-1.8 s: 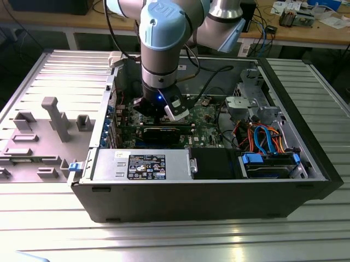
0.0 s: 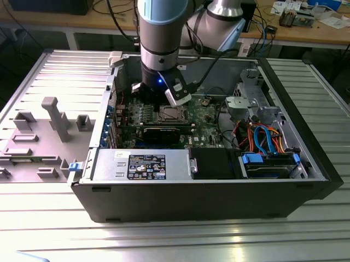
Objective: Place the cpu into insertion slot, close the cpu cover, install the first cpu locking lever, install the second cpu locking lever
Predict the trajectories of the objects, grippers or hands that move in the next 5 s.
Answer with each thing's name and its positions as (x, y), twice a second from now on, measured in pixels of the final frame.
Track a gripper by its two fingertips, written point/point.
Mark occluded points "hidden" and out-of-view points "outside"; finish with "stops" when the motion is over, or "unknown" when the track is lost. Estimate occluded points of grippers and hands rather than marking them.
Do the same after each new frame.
gripper: (157, 109)/(157, 109) (158, 104)/(157, 104) (162, 104)/(162, 104) (164, 108)/(164, 108) (164, 111)/(164, 111) (164, 115)/(164, 115) (163, 116)/(162, 116) (162, 117)/(161, 117) (161, 117)/(161, 117) (161, 119)/(161, 119) (160, 120)/(159, 120)

